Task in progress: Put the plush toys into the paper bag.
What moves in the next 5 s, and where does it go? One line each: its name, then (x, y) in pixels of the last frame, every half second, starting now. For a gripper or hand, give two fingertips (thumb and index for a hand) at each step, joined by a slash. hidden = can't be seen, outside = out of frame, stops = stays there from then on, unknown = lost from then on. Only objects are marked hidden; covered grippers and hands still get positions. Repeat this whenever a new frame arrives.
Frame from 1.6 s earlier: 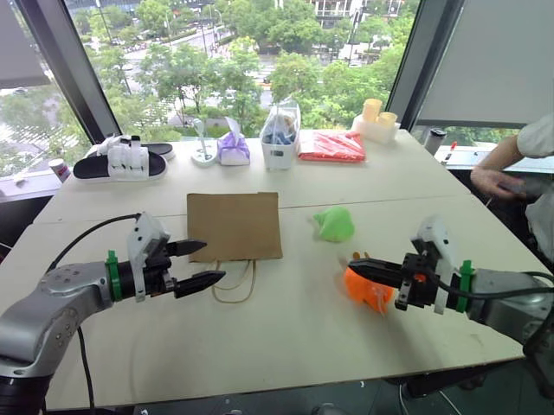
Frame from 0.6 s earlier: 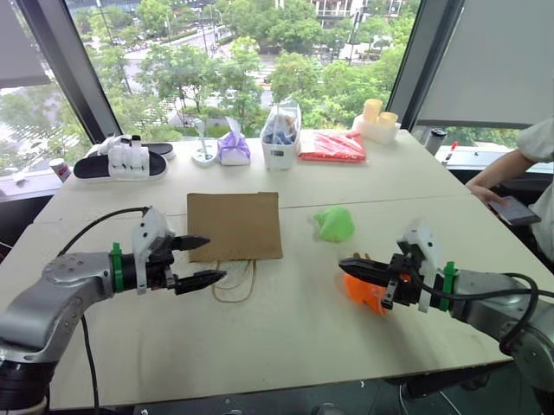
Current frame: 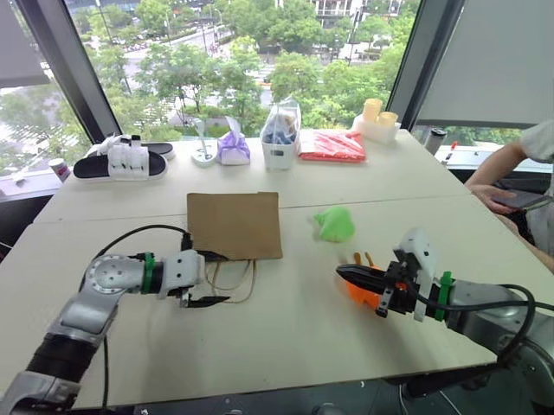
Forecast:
brown paper bag: (235, 227) (241, 230) (247, 232) (237, 217) (258, 231) (263, 229) (263, 230) (263, 232) (263, 232) (261, 231) (257, 231)
orange plush toy: (367, 283) (367, 283) (367, 283) (361, 282) (363, 284) (350, 274) (332, 264) (313, 253) (278, 248) (256, 245) (244, 244)
dark smartphone: (522, 200) (513, 197) (504, 195) (502, 204) (499, 199) (503, 202) (502, 203) (501, 203) (501, 203) (501, 204) (495, 203)
left gripper: (229, 259)/(231, 297) (251, 222)/(253, 243) (273, 186)/(274, 188) (256, 110)/(258, 113) (266, 164)/(267, 168) (269, 163)/(271, 166) (272, 162)/(274, 165) (275, 162)/(277, 164) (270, 159)/(272, 162) (258, 156)/(260, 159) (254, 154)/(256, 158)
right gripper: (336, 270)/(338, 267) (287, 256)/(289, 254) (237, 243)/(240, 240) (247, 240)/(250, 237) (290, 227)/(293, 224) (309, 251)/(319, 244) (309, 255)/(317, 248) (310, 259)/(315, 252) (302, 239)/(315, 229) (314, 215)/(336, 200) (325, 213)/(346, 202)
hand on the left: (516, 195)/(514, 210) (507, 194)/(502, 205) (499, 193)/(490, 201) (496, 199)/(489, 208) (491, 195)/(486, 204) (496, 198)/(489, 206) (496, 199)/(488, 206) (495, 200)/(487, 207) (494, 199)/(487, 206) (495, 200)/(487, 207) (489, 199)/(482, 206)
hand on the right: (502, 217)/(495, 214) (504, 208)/(490, 209) (506, 200)/(485, 203) outside outside (500, 208)/(487, 207) (500, 209)/(488, 208) (500, 209)/(488, 208) (502, 212)/(490, 212) (505, 217)/(494, 216) (503, 216)/(492, 216)

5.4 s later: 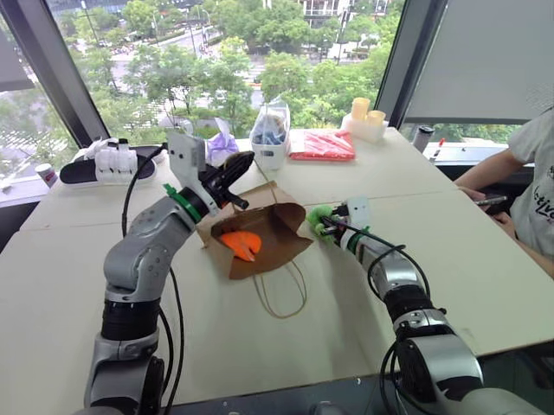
brown paper bag: (254, 232) (258, 229) (259, 230) (262, 229) (262, 230) (264, 230) (275, 230) (275, 243) (275, 240) (281, 246) (285, 247)
green plush toy: (325, 223) (335, 240) (275, 227) (276, 224) (279, 230) (279, 230) hidden hidden (287, 237) (294, 241) (297, 240)
dark smartphone: (491, 201) (500, 205) (501, 206) (503, 206) (501, 205) (501, 205) (502, 206) (503, 206) (504, 207) stops
left gripper: (253, 151)/(255, 155) (265, 145)/(267, 149) (272, 146)/(274, 149) (270, 147)/(272, 150) (271, 149)/(273, 151) (269, 146)/(271, 148) (265, 130)/(267, 134) (261, 158)/(274, 166) (245, 178)/(264, 188) (244, 195)/(262, 209) (241, 243)/(261, 264)
right gripper: (316, 227)/(329, 213) (331, 239)/(338, 233) (270, 225)/(282, 217) (263, 236)/(293, 221) (297, 273)/(320, 259) (308, 259)/(313, 256) (318, 193)/(321, 190) (315, 199)/(319, 197) (317, 201)/(320, 198) (325, 207)/(348, 191) (374, 193)/(396, 192)
hand on the left: (485, 196)/(479, 204) (493, 200)/(486, 207) (494, 201)/(487, 207) (497, 201)/(490, 208) (495, 201)/(487, 207) (495, 201)/(488, 207) (496, 201)/(489, 207) (497, 201)/(490, 208) (498, 202)/(491, 209) (496, 201)/(489, 208) outside
hand on the right: (501, 214)/(489, 215) (509, 217)/(497, 219) (511, 217)/(498, 219) (514, 219)/(500, 220) (512, 220)/(499, 220) (512, 219)/(498, 219) (509, 216)/(497, 217) (510, 218)/(499, 218) (511, 219)/(500, 219) (509, 219)/(499, 219) outside

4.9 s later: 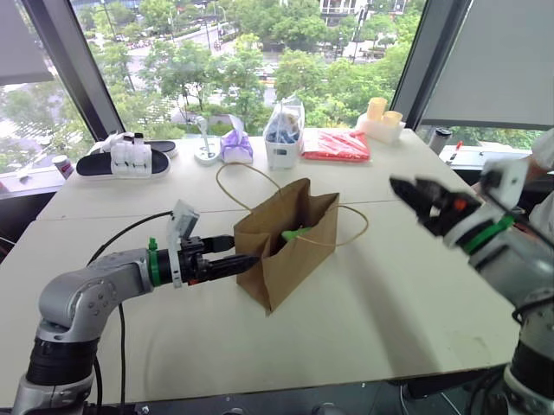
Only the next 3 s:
brown paper bag: (285, 246) (287, 248) (282, 250) (283, 248) (284, 246) (308, 227) (321, 238)
dark smartphone: (510, 208) (501, 207) (500, 207) (498, 206) (499, 207) (507, 210) (500, 207)
left gripper: (240, 239)/(259, 259) (248, 259)/(267, 284) (255, 255)/(278, 277) (262, 251)/(283, 267) (270, 246)/(277, 250) (287, 227)/(291, 230) (295, 230)/(299, 233)
right gripper: (390, 179)/(415, 179) (313, 248)/(317, 246) (296, 252)/(300, 249) (305, 252)/(309, 249) (317, 245)/(320, 242) (363, 259)/(366, 256) (403, 277)/(408, 274)

